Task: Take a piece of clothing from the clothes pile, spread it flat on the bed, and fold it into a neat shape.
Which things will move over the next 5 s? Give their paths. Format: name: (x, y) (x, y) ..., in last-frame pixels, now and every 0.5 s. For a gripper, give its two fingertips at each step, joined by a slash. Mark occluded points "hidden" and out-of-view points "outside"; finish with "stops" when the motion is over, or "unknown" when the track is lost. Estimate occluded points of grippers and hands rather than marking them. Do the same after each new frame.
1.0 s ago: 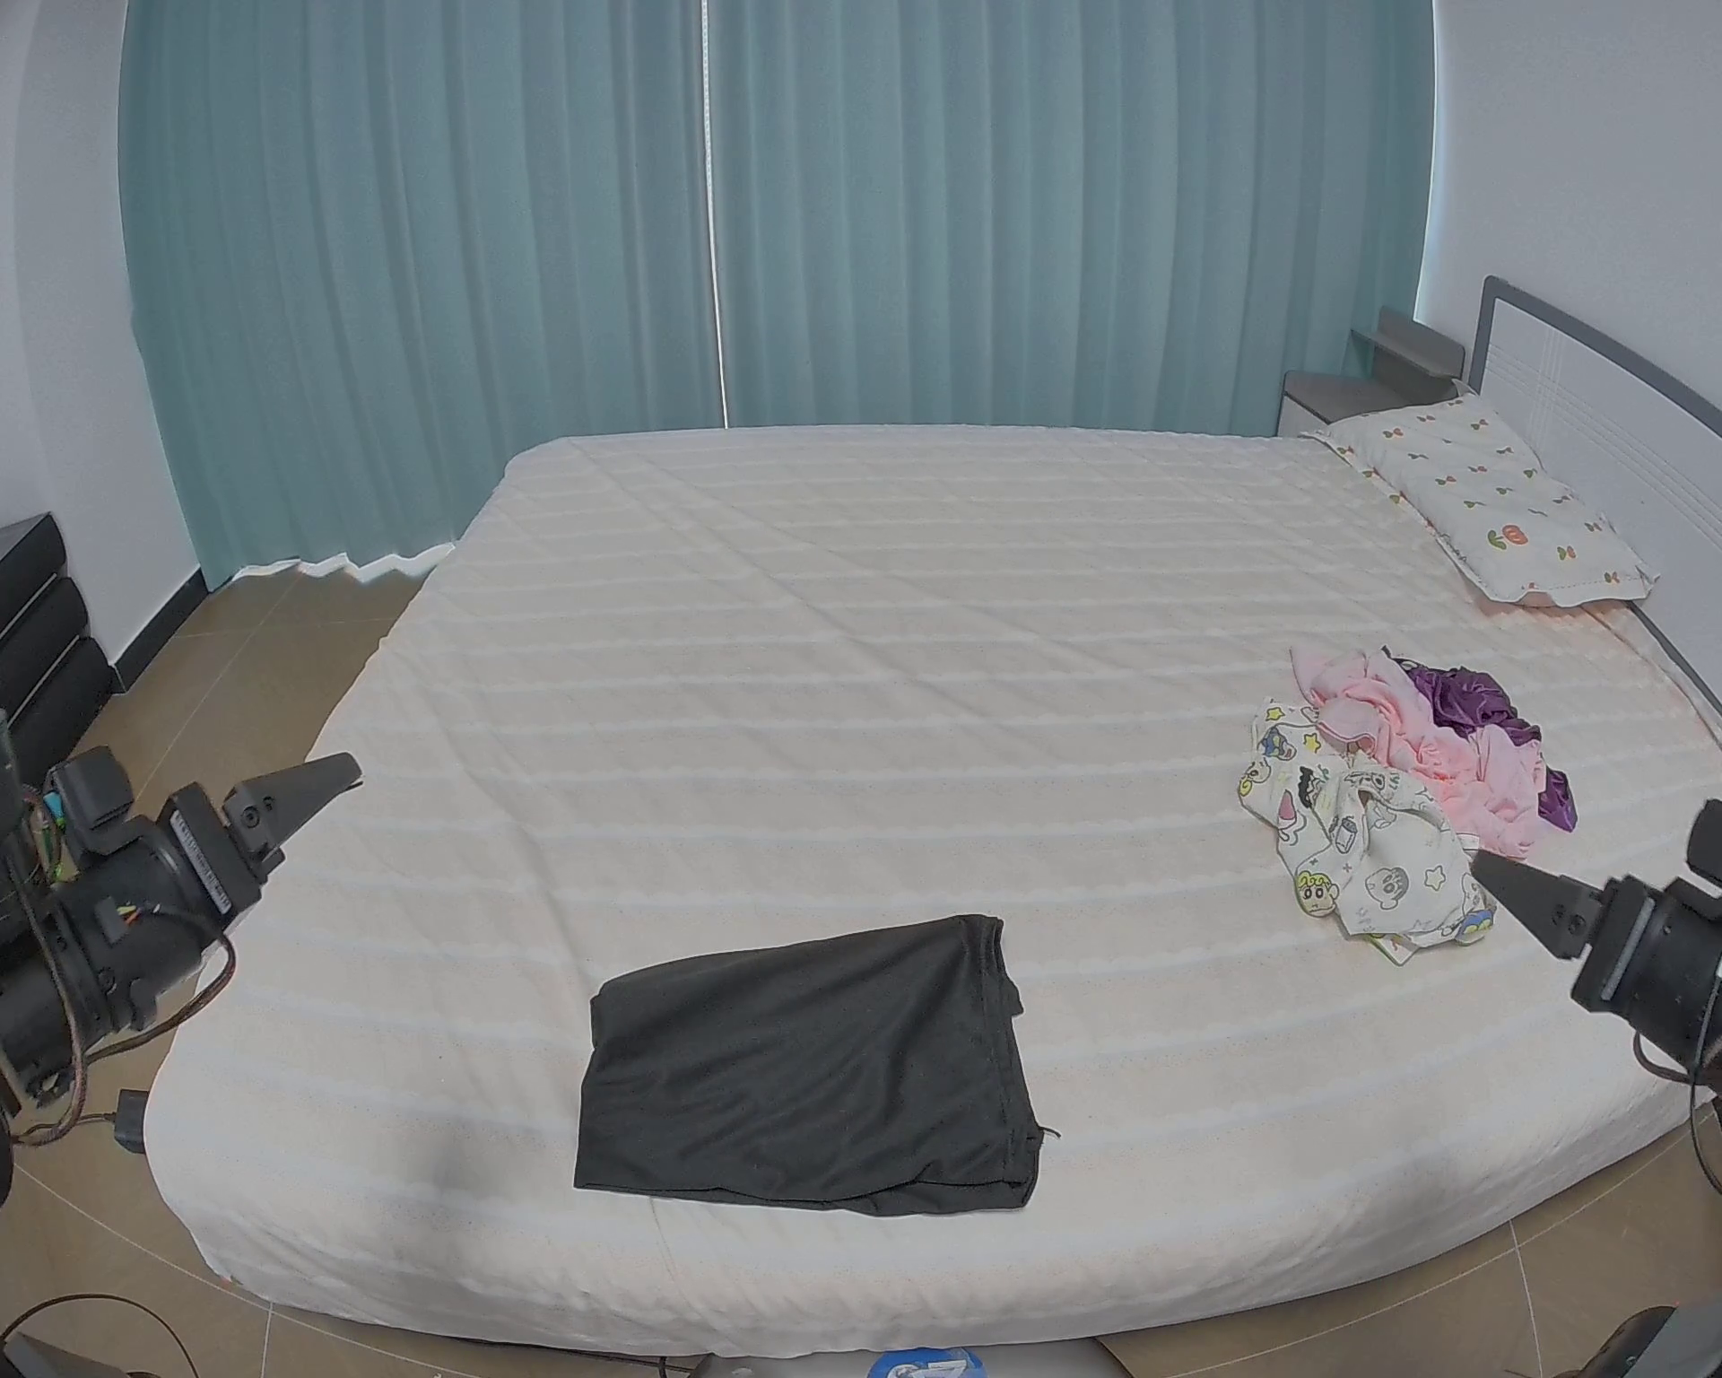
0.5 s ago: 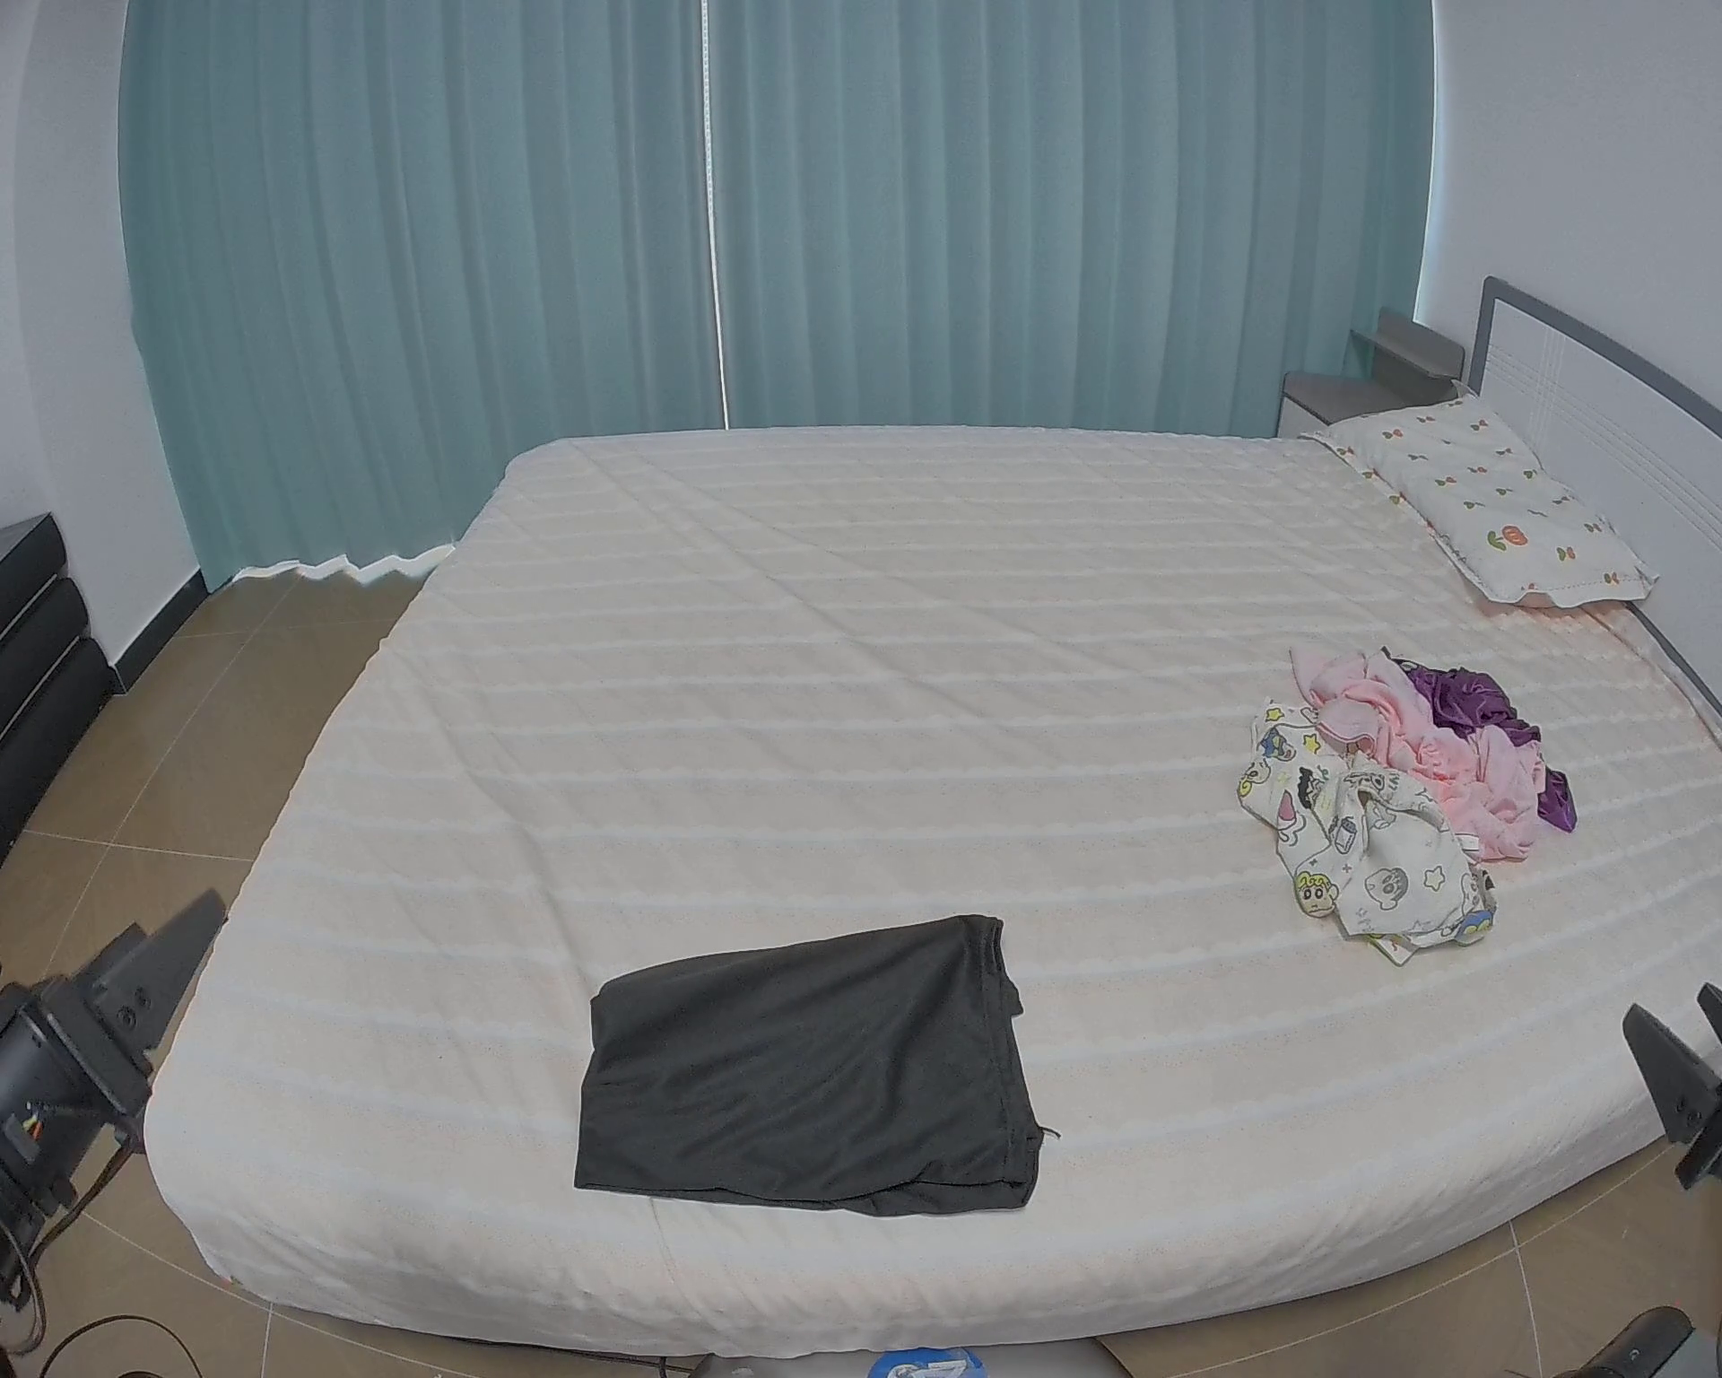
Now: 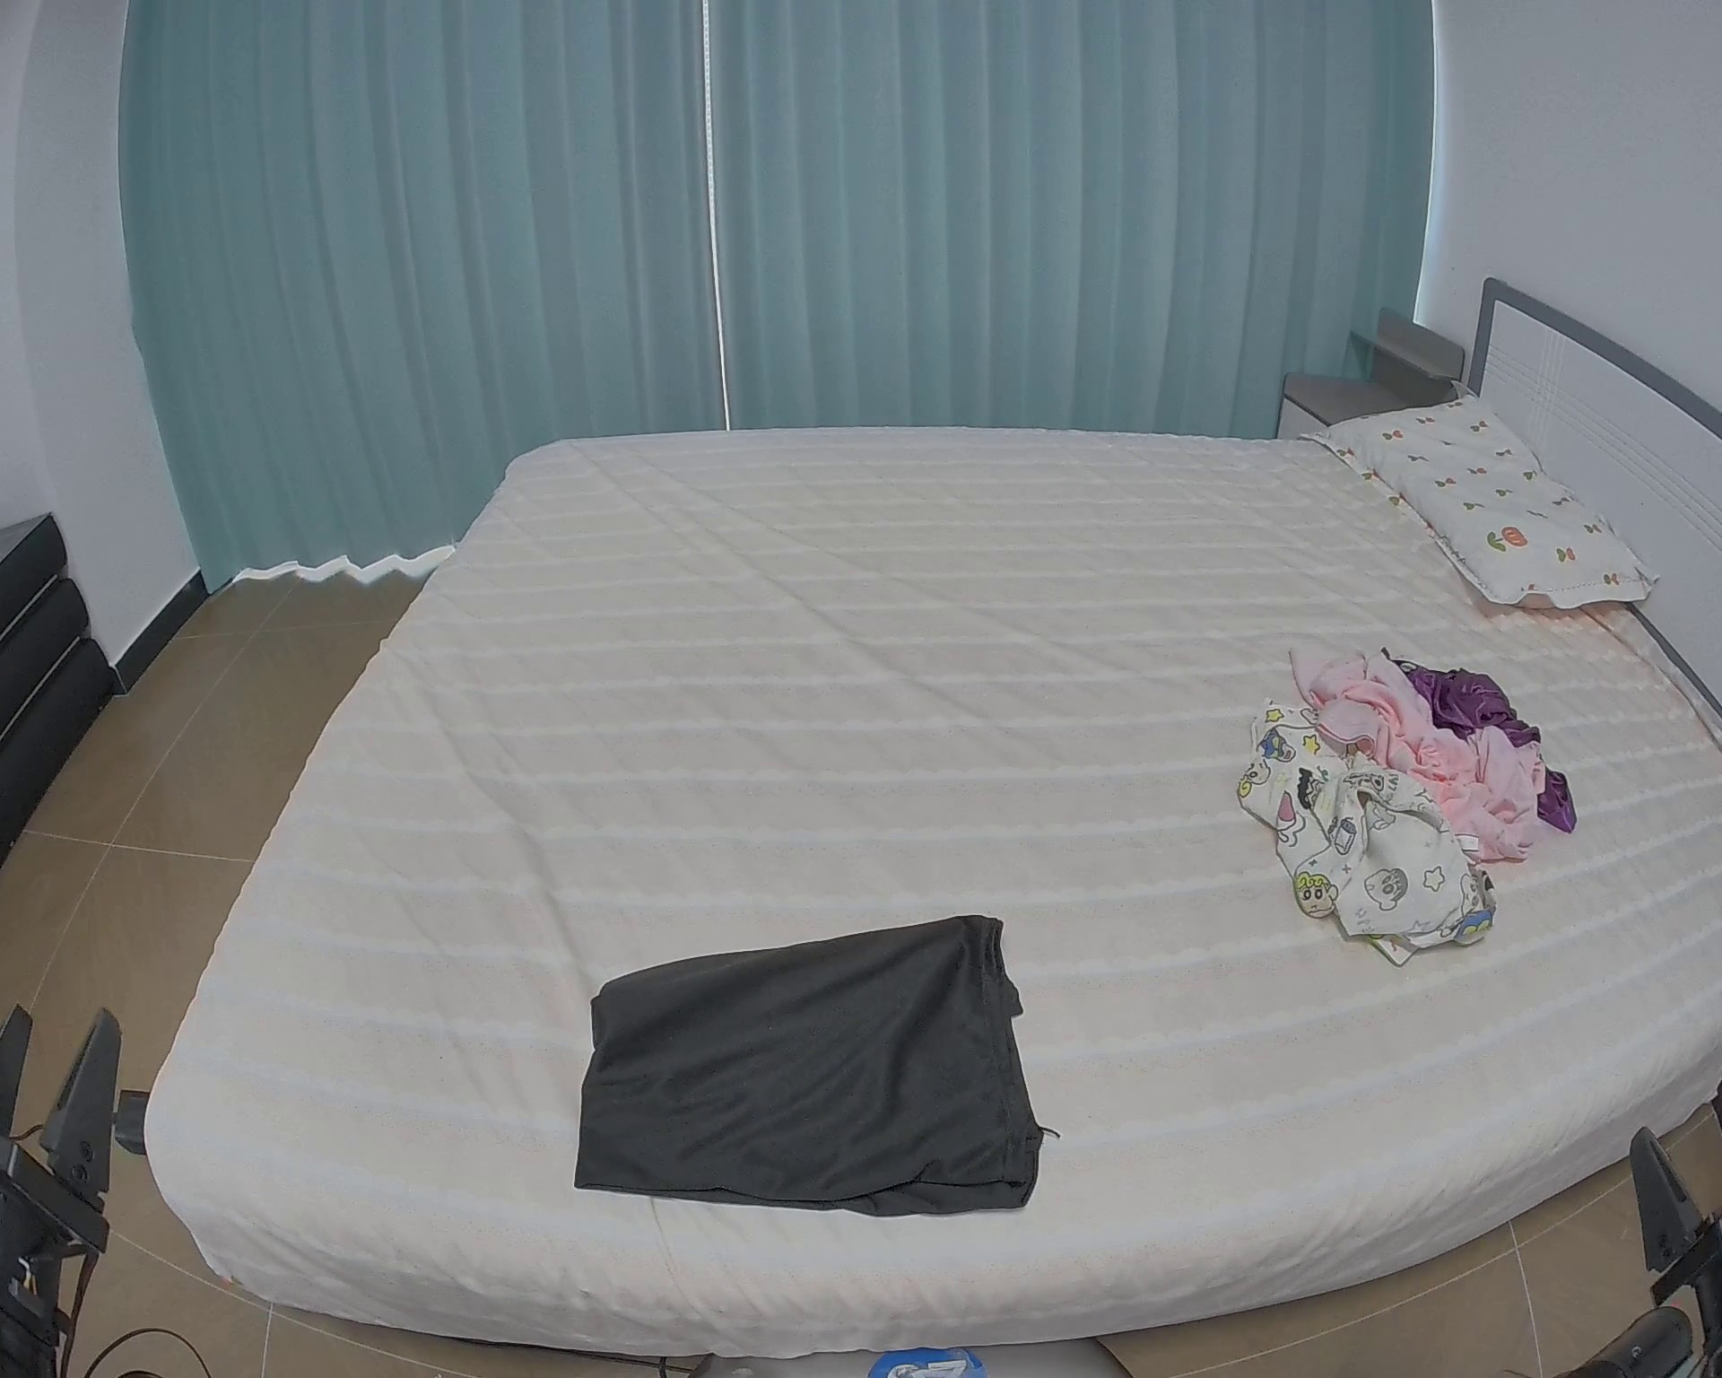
robot's left gripper: (24, 1021)/(107, 1028) (7, 1089)/(110, 1115) (7, 1105)/(118, 1139) (46, 1127)/(167, 1183) (85, 1149)/(210, 1219) stops
robot's right gripper: (1648, 1130)/outside (1622, 1158)/(1715, 1084) (1599, 1184)/(1696, 1098) (1600, 1183)/(1694, 1101) (1609, 1172)/(1709, 1088) stops

